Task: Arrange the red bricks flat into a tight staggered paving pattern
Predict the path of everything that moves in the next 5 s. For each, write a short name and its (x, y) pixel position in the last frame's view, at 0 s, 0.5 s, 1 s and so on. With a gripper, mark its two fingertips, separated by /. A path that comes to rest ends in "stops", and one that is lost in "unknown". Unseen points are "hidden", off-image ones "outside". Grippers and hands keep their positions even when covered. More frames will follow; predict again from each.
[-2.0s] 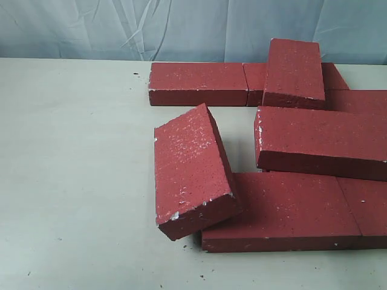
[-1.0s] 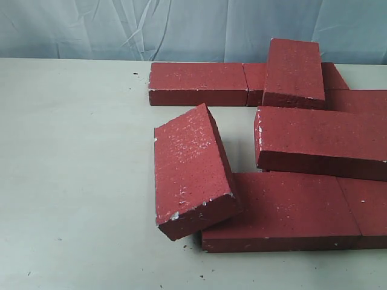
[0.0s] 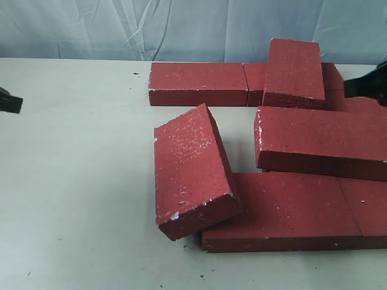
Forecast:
speckled chipped red brick: (195, 172) (195, 172) (194, 171) (191, 164) (188, 158) (187, 159) (186, 159) (186, 159) (186, 159) (176, 149) (166, 121)
robot's left gripper: (7, 97)/(8, 97) (70, 152)/(70, 152) (142, 201)/(142, 201) (158, 189)/(158, 190) (145, 184)/(145, 184) (86, 129)/(86, 129) (89, 115)/(90, 115) (105, 128)/(105, 128) (132, 133)/(133, 133) (132, 133)/(132, 133) (118, 120)/(119, 120)
robot's right gripper: (356, 89)/(356, 89) (268, 104)/(268, 104) (223, 135)/(223, 135) (209, 125)/(209, 125) (172, 86)/(172, 86) (213, 77)/(213, 77) (255, 138)/(255, 138) (261, 193)/(261, 193) (249, 205)/(249, 205) (221, 177)/(221, 177) (221, 138)/(221, 138)

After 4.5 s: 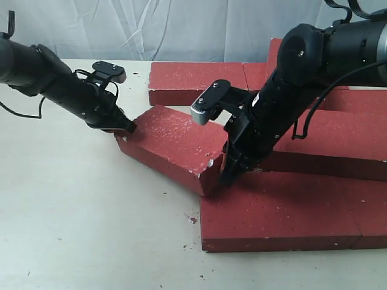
speckled chipped red brick: (176, 149) (166, 121) (174, 118) (174, 124) (174, 129) stops
red brick: (325, 143) (325, 143) (325, 143) (325, 143) (325, 142) (324, 141) (323, 139) (305, 135) (219, 119) (142, 127) (115, 161)
robot's left gripper: (132, 133)/(132, 133) (118, 120)/(119, 120) (114, 126)/(114, 126) (102, 114)/(103, 114) (188, 120)/(189, 120) (239, 130)/(239, 130) (254, 135)/(254, 135) (255, 135)/(255, 135) (187, 135)/(188, 135) (56, 145)/(57, 145) (28, 175)/(29, 175)
robot's right gripper: (221, 177)/(221, 177) (221, 138)/(221, 138) (235, 115)/(235, 115) (242, 89)/(243, 89) (384, 82)/(384, 82) outside outside (379, 133)/(379, 133) (295, 72)/(295, 72) (190, 109)/(190, 109) (169, 166)/(169, 166)

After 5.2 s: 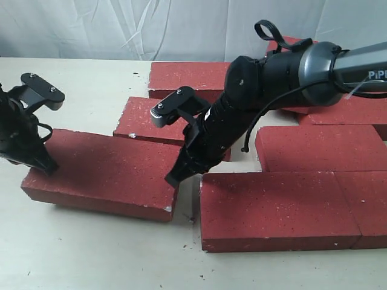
speckled chipped red brick: (174, 129) (174, 129) (174, 129) (174, 129) (179, 124) (188, 119) (199, 117) (200, 116) (201, 115) (206, 115) (214, 116)
red brick: (104, 174) (115, 184) stops
robot's left gripper: (40, 163)/(40, 163) (25, 164)/(25, 164) (68, 93)/(68, 93) (106, 120)/(106, 120) (124, 116)/(124, 116) (135, 113)/(136, 113) (141, 109)/(141, 109) (127, 116)/(127, 116) (134, 117)/(135, 117) (148, 123)/(149, 123) (153, 122)/(154, 123)
robot's right gripper: (180, 175)/(180, 175) (203, 172)/(203, 172) (238, 138)/(238, 138) (213, 158)/(213, 158) (215, 141)/(215, 141) (225, 137)/(225, 137) (225, 133)/(225, 133) (231, 133)/(231, 133) (223, 131)/(223, 131) (223, 130)/(223, 130) (226, 131)/(226, 131)

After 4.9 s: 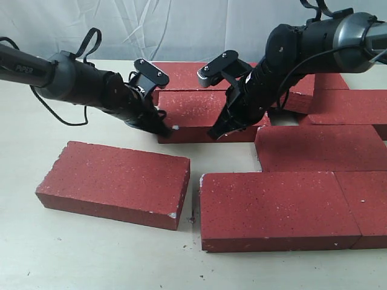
speckled chipped red brick: (214, 116) (214, 116) (214, 116) (216, 116) (229, 116) (238, 116) (244, 116) (249, 115) stops
robot's left gripper: (156, 122)/(156, 122) (140, 116)/(140, 116) (153, 116)/(153, 116) (157, 109)/(157, 109) (173, 113)/(173, 113) (182, 109)/(182, 109) (193, 110)/(194, 110) (199, 110)/(199, 110) (175, 95)/(175, 95) (170, 70)/(170, 70) (78, 69)/(79, 69)
robot's right gripper: (224, 131)/(224, 131) (227, 130)/(227, 130) (229, 123)/(229, 123) (265, 99)/(265, 99) (311, 79)/(311, 79) (310, 77)/(310, 77) (310, 77)/(310, 77) (310, 76)/(310, 76) (309, 70)/(309, 70) (335, 79)/(335, 79) (192, 126)/(192, 126)

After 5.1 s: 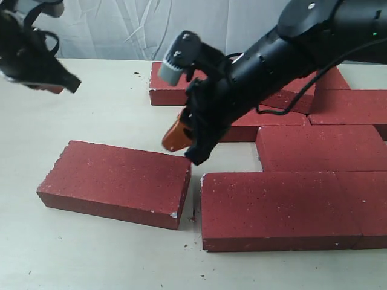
red brick: (115, 184) (115, 184) (115, 184) (115, 183) (114, 181) (114, 180) (114, 180) (114, 180) (113, 178) (116, 174) (120, 170)
robot's left gripper: (60, 88)/(60, 88) (8, 139)/(8, 139) (35, 150)/(35, 150) (41, 156)/(41, 156) (53, 156)/(53, 156) (24, 145)/(24, 145) (34, 182)/(35, 182) (51, 178)/(51, 178) (54, 171)/(54, 171) (61, 163)/(61, 163) (54, 156)/(54, 156)
robot's right gripper: (163, 145)/(163, 145) (127, 228)/(127, 228) (142, 230)/(142, 230) (138, 226)/(138, 226) (147, 218)/(147, 218) (149, 211)/(149, 211) (142, 217)/(142, 217) (141, 215)/(141, 215) (141, 212)/(141, 212) (141, 204)/(141, 204) (167, 160)/(167, 160)

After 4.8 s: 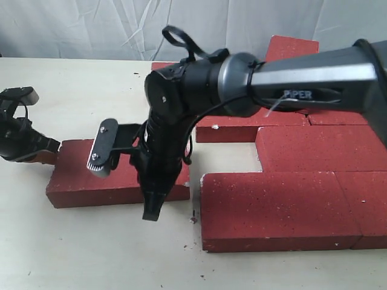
red brick: (120, 171) (122, 170) (123, 169) (130, 167) (133, 164) (139, 162) stops
robot's left gripper: (62, 161)/(62, 161) (50, 164)/(50, 164) (60, 167)/(60, 167) (73, 160)/(73, 161) (73, 159)/(73, 159) (79, 154)/(79, 154) (82, 149)/(82, 149) (62, 146)/(62, 146) (71, 150)/(71, 150) (48, 158)/(48, 159) (63, 160)/(63, 160)
robot's right gripper: (148, 197)/(148, 197) (201, 138)/(201, 138) (199, 153)/(199, 153) (195, 149)/(195, 149) (197, 144)/(197, 144) (194, 141)/(194, 141) (214, 139)/(214, 139) (234, 126)/(234, 126) (226, 115)/(226, 115) (221, 125)/(221, 125) (228, 131)/(228, 131)

